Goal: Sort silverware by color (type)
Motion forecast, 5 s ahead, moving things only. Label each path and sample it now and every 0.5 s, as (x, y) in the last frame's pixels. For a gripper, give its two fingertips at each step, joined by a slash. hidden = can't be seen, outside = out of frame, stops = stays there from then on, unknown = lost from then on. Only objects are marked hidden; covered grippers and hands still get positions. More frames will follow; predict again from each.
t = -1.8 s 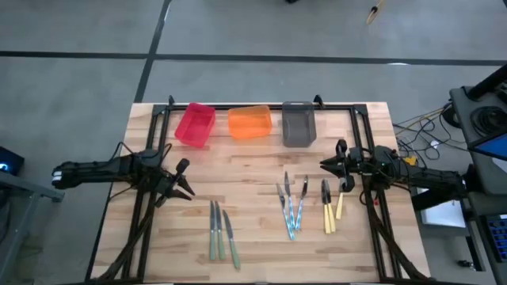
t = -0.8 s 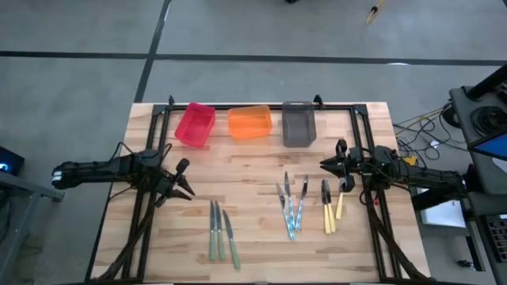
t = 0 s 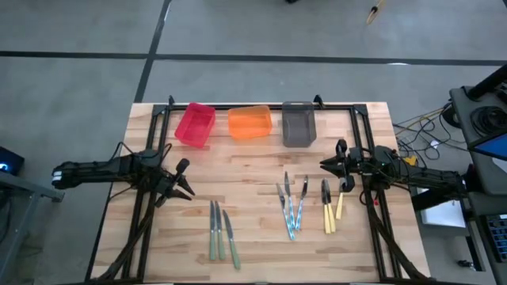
robot's left gripper: (194, 196)/(192, 199) (194, 196)/(192, 199) (194, 196)/(192, 199) (194, 196)/(192, 199) (195, 194)/(193, 198) (185, 178)/(181, 182) (213, 148)/(213, 151) (212, 141)/(212, 144) (222, 145)/(222, 149) stops
robot's right gripper: (317, 168)/(317, 166) (317, 168)/(317, 166) (317, 168)/(317, 166) (317, 168)/(317, 166) (317, 167)/(317, 165) (319, 165)/(318, 163) (309, 165)/(309, 163) (296, 159)/(296, 158) (293, 168)/(295, 167) (289, 183)/(291, 182) (278, 198)/(280, 197)

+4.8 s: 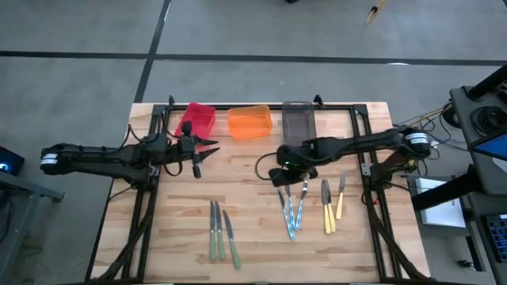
blue-handled knife: (302, 203) (302, 203) (302, 203) (302, 203) (302, 203) (302, 202) (303, 202) (303, 201) (299, 193) (291, 178) (285, 152)
robot's right gripper: (280, 186)/(282, 185) (305, 209)/(307, 208) (305, 195)/(305, 195) (302, 197)/(308, 195) (298, 195)/(308, 191) (299, 203)/(307, 201) (301, 203)/(305, 202) (301, 202)/(302, 202) (298, 191)/(298, 191) (288, 180)/(288, 180) (280, 163)/(280, 163)

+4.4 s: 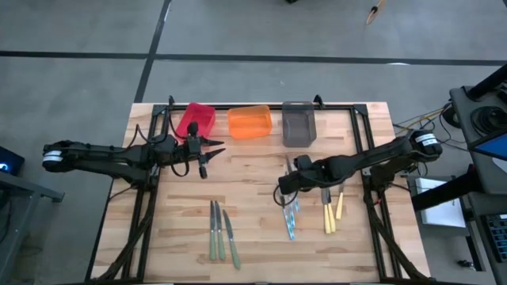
blue-handled knife: (292, 184) (286, 157) (280, 131) (281, 116) (291, 120) (294, 123) (298, 122) stops
robot's right gripper: (290, 182)/(290, 182) (282, 169)/(282, 169) (276, 130)/(277, 130) (280, 107)/(280, 107) (298, 115)/(298, 115) (294, 124)/(294, 124) (299, 122)/(300, 122) (304, 124)/(304, 124) (303, 128)/(304, 128) (299, 126)/(299, 126) (297, 125)/(297, 125)

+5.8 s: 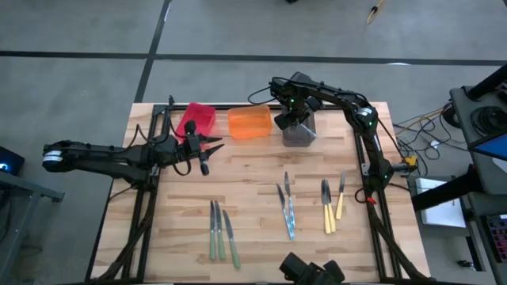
robot's left gripper: (223, 139)/(224, 143) (223, 139)/(224, 143) (223, 148)/(224, 152) (221, 179)/(221, 182) (211, 217)/(213, 218) (208, 237)/(211, 238) (209, 238)/(213, 240) (205, 235)/(212, 238) (206, 232)/(215, 236) (206, 229)/(215, 232) (206, 227)/(214, 230)
robot's right gripper: (295, 126)/(299, 124) (291, 121)/(295, 118) (274, 126)/(277, 123) (269, 161)/(270, 156) (277, 185)/(277, 181) stops

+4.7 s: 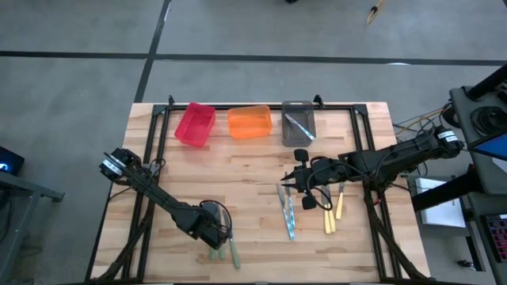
green-handled knife: (212, 230) (212, 230) (212, 228) (208, 226) (207, 226) (201, 225) stops
robot's left gripper: (206, 228)/(214, 231) (206, 227)/(213, 229) (206, 226)/(211, 228) (206, 227)/(207, 227) (206, 227)/(206, 227) (204, 226)/(204, 226) (197, 227)/(202, 231) stops

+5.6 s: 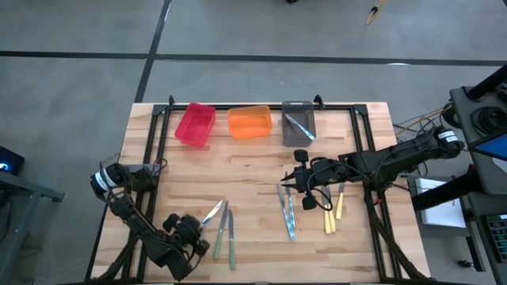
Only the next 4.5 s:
green-handled knife: (203, 223) (198, 220) (196, 218) (196, 218) (196, 218) (195, 217) (194, 216) (191, 215) stops
robot's left gripper: (198, 226)/(199, 227) (190, 213)/(190, 213) (199, 221)/(199, 221) (192, 212)/(197, 218) (193, 215)/(199, 223) (195, 216)/(199, 221) (193, 215)/(194, 216) (190, 213)/(190, 214) (181, 219)/(181, 220) (182, 222)/(182, 222)

